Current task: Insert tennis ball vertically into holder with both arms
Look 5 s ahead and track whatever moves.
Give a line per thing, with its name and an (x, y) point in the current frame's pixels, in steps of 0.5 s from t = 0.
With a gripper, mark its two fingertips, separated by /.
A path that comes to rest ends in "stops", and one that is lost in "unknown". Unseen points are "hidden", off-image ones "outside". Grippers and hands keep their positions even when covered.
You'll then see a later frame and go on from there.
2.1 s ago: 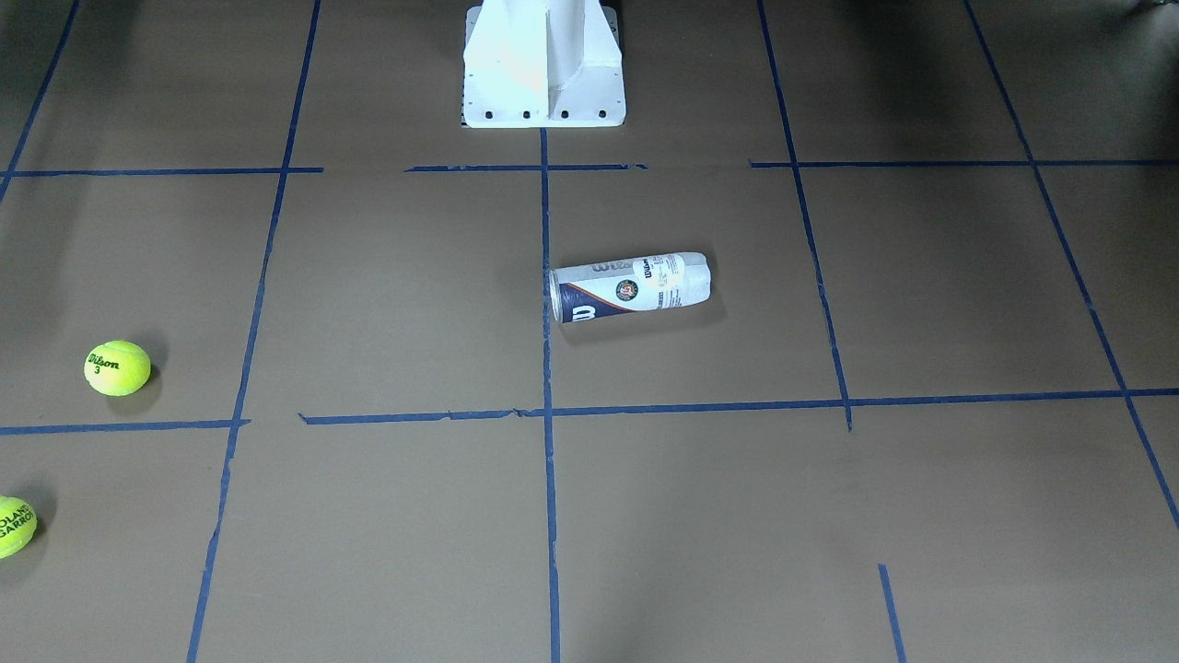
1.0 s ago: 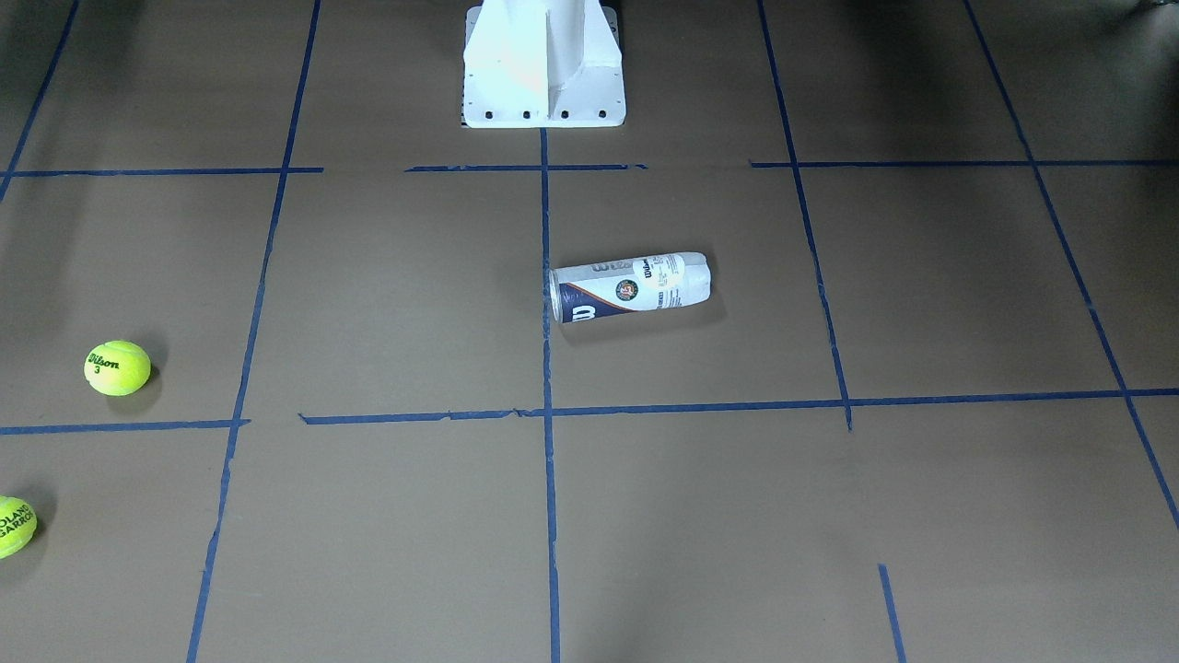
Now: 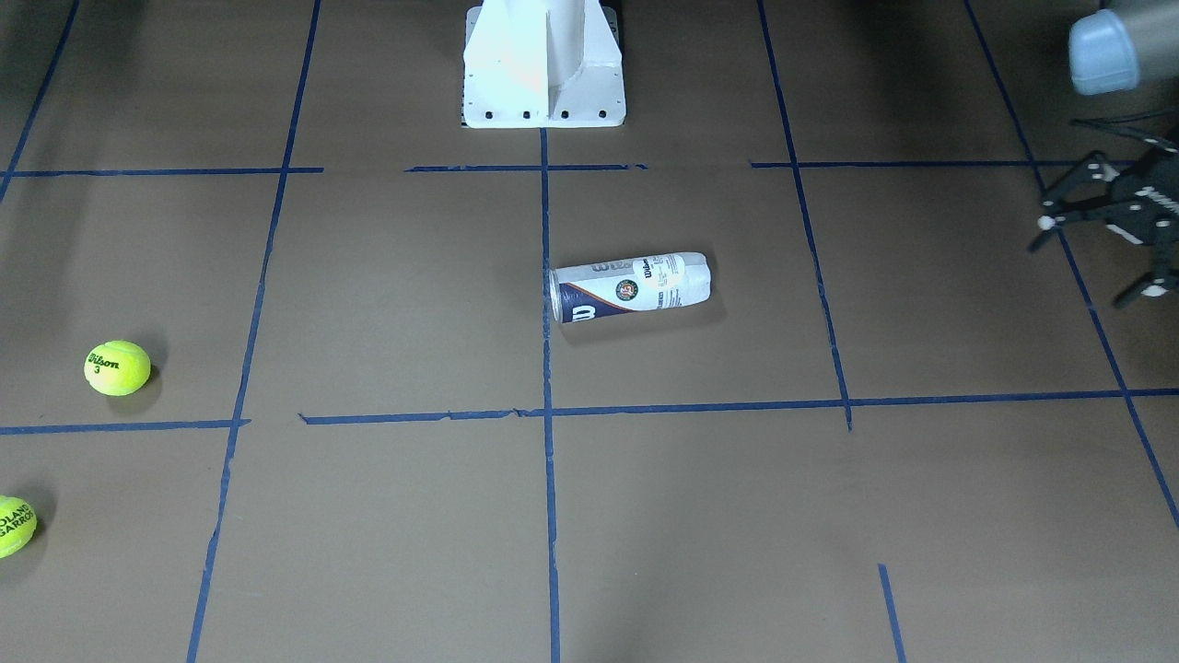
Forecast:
white tennis ball can: (630, 287) (630, 287) (630, 287) (630, 287) (630, 287) (630, 287) (630, 287) (629, 287) (627, 286) (620, 282) (575, 248)
robot's left gripper: (1120, 304)/(1040, 254) (831, 316)/(786, 254) (675, 291)/(643, 234) (599, 288)/(574, 235) (593, 300)/(575, 250) (598, 307)/(582, 259) (600, 318)/(586, 269) (595, 328)/(582, 280) (593, 328)/(583, 291) (582, 321)/(574, 289) (539, 289)/(528, 255)

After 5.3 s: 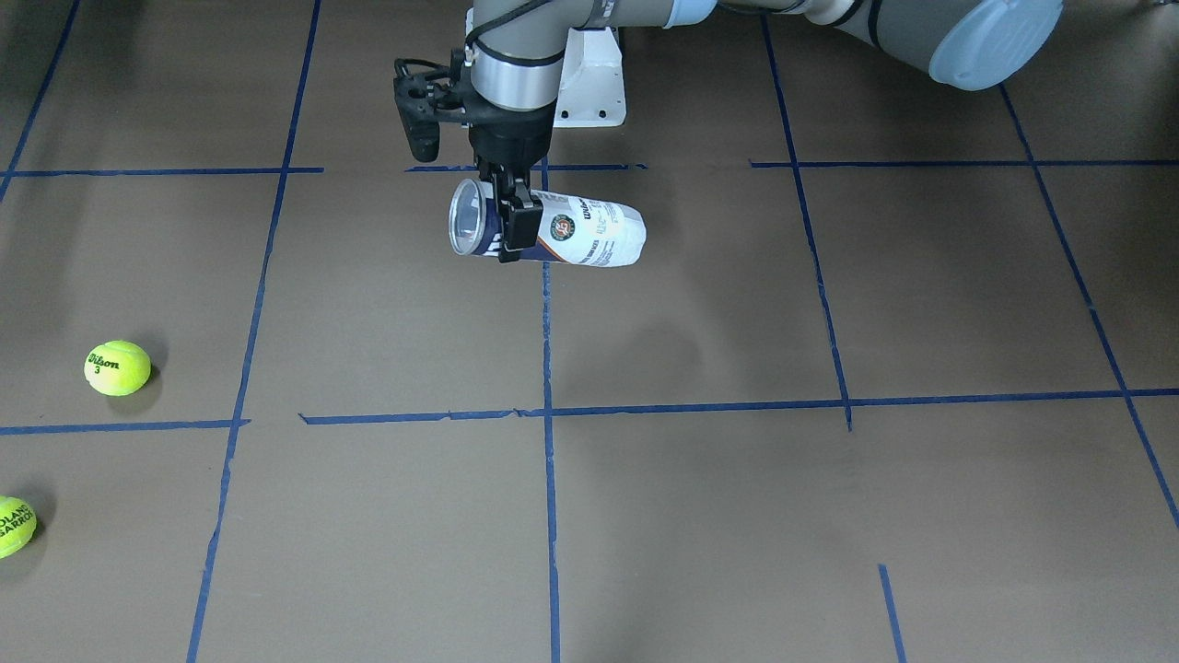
white tennis ball can: (547, 227) (521, 222) (503, 219) (508, 240) (513, 263) (524, 277) (536, 291) (541, 296) stops
robot's left gripper: (507, 264)/(493, 227) (461, 248)/(444, 207) (478, 238)/(461, 195) (484, 251)/(466, 208) (498, 277)/(477, 236) (519, 297)/(497, 257) (529, 309)/(505, 268) (536, 316)/(508, 271) stops
robot's right gripper: outside outside outside outside outside outside outside outside outside outside (105, 314)/(23, 331)

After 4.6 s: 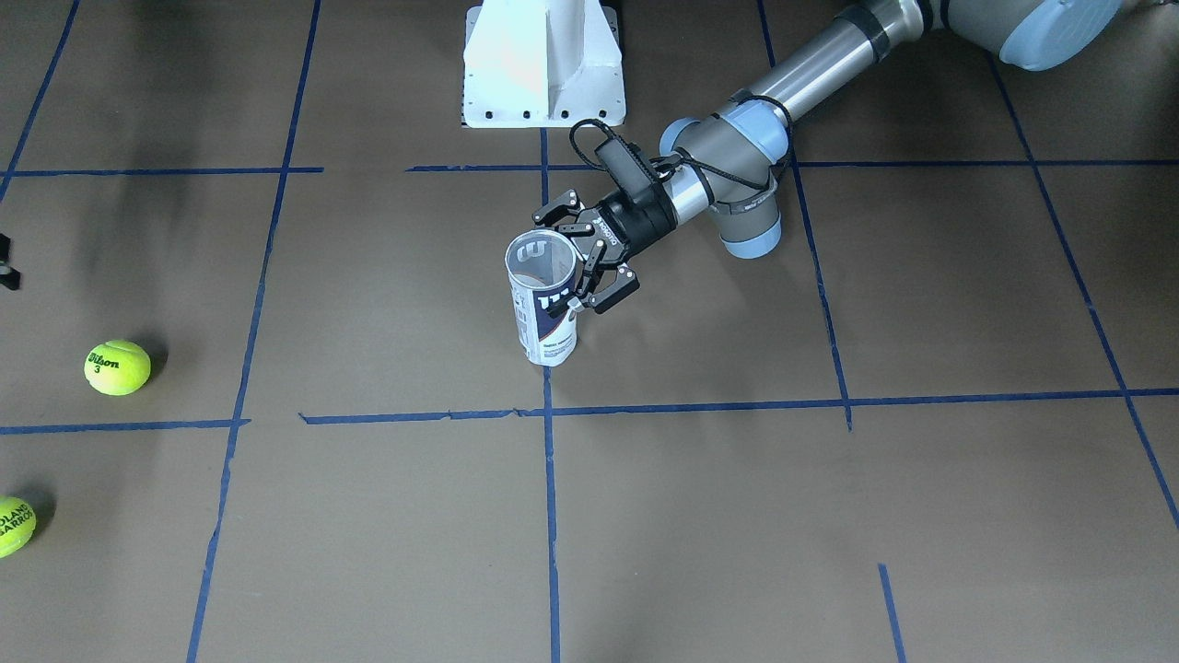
yellow Wilson tennis ball: (118, 368) (118, 368) (118, 368) (118, 368) (130, 360) (150, 346) (246, 296) (348, 248) (419, 243) (490, 239) (535, 238)
robot's right gripper: (8, 282)/outside (118, 323)/(37, 340) (132, 346)/(54, 363) (150, 362)/(74, 378) (155, 370)/(98, 383) (181, 355)/(129, 368) (276, 313)/(223, 321) (395, 255)/(340, 256) (485, 226)/(429, 223) (546, 245)/(490, 239) (571, 258)/(514, 250)

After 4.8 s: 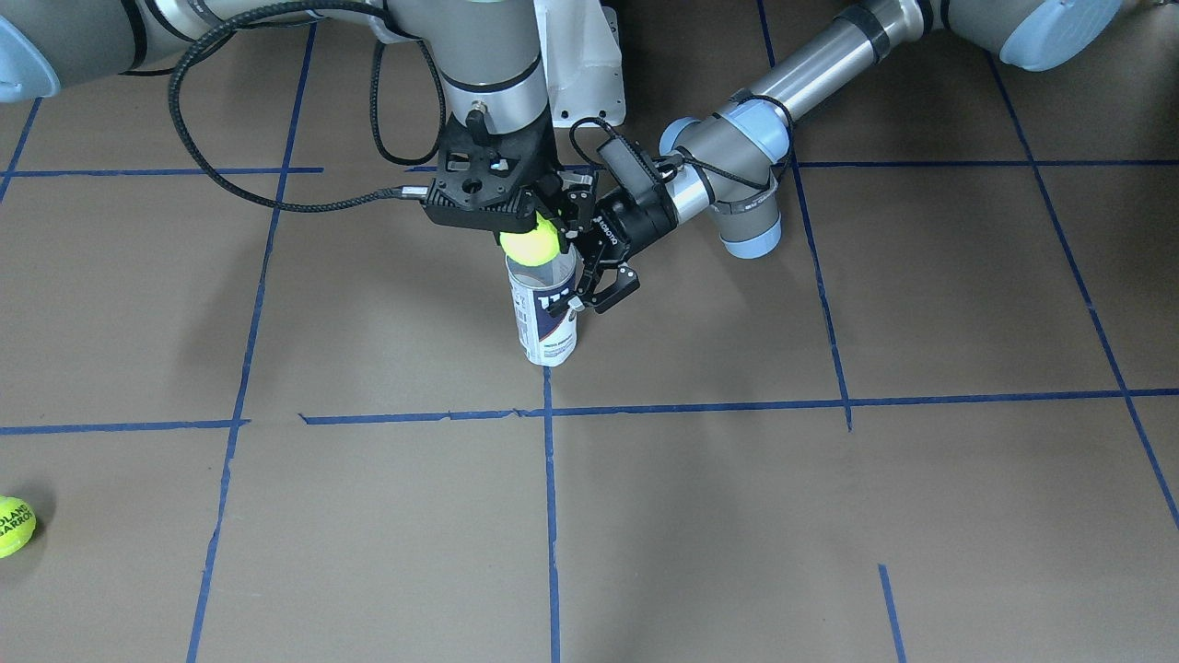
yellow Wilson tennis ball: (532, 236) (540, 241) (544, 294) (547, 333) stops
robot's right gripper: (565, 254)/(508, 247) (574, 260)/(517, 252) (586, 258)/(506, 247) (583, 259)/(502, 249) (531, 288)/(448, 282) (375, 349)/(285, 354) (215, 391)/(121, 409) (115, 454)/(24, 482) (56, 497)/outside (31, 512)/outside (32, 516)/outside

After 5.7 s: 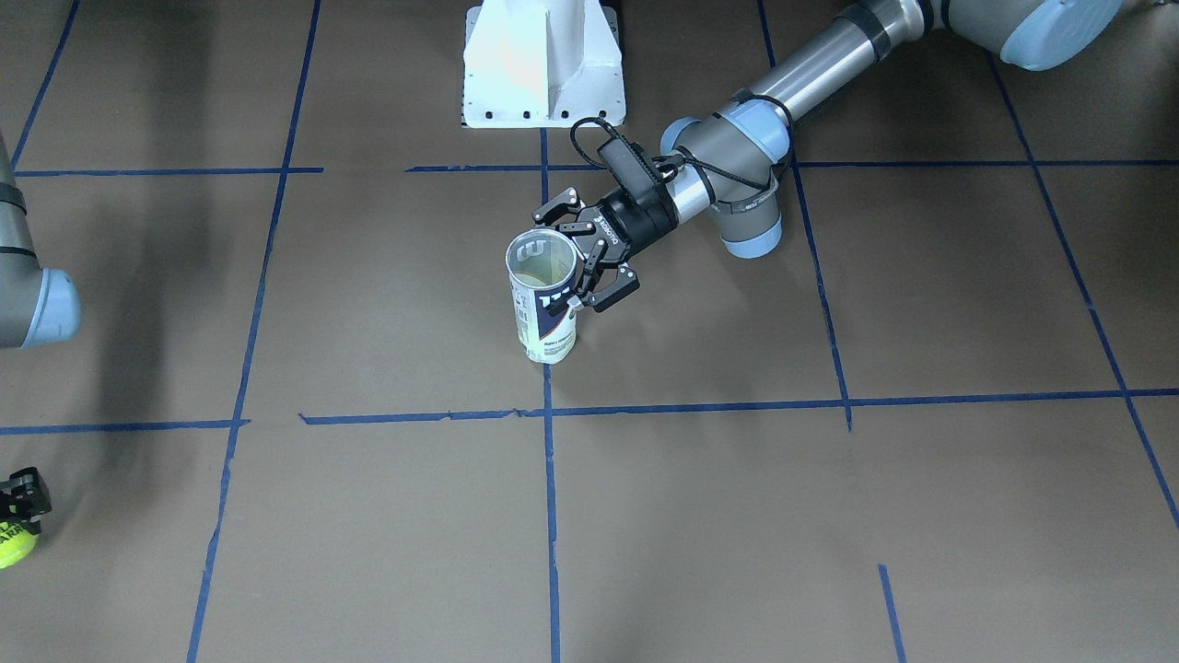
yellow Roland Garros tennis ball: (4, 536) (149, 411) (296, 299) (448, 219) (488, 238) (518, 267) (543, 292) stops
robot's left gripper: (542, 315)/(512, 270) (542, 315)/(513, 270) (542, 315)/(513, 270) (541, 315)/(512, 270) (541, 315)/(511, 269) (541, 315)/(511, 269) (541, 315)/(512, 270) (542, 314)/(511, 267) (547, 313)/(509, 255) (546, 297)/(503, 234) (576, 316)/(527, 253)
robot's right gripper: (64, 524)/outside (165, 455)/(102, 464) (336, 299)/(275, 298) (482, 229)/(422, 223) (557, 240)/(498, 231) (569, 246)/(511, 237) (581, 243)/(501, 232) (573, 242)/(488, 235) (486, 255)/(398, 255) (372, 283)/(281, 289) (220, 308)/(125, 322)

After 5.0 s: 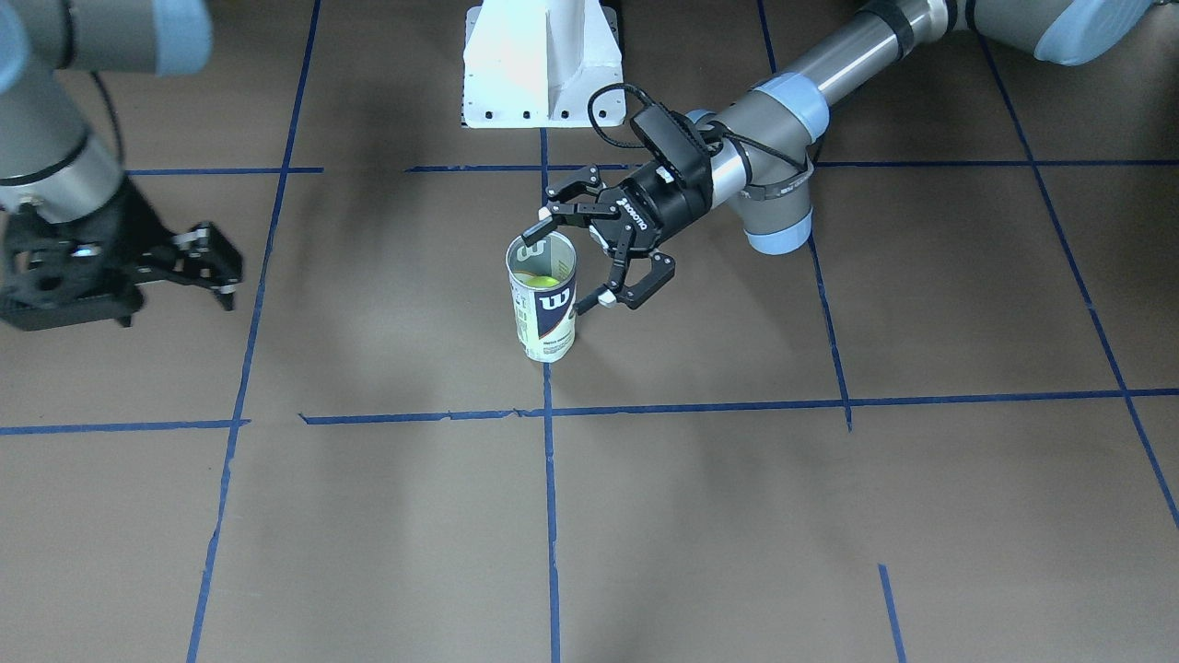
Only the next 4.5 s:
robot's left gripper: (572, 314)/(524, 249) (630, 361)/(572, 300) (758, 425)/(692, 368) (939, 455)/(863, 404) (1126, 438)/(1045, 405) outside outside outside outside outside
robot's right gripper: (233, 307)/(138, 321) (27, 294)/outside outside outside outside outside outside outside stops

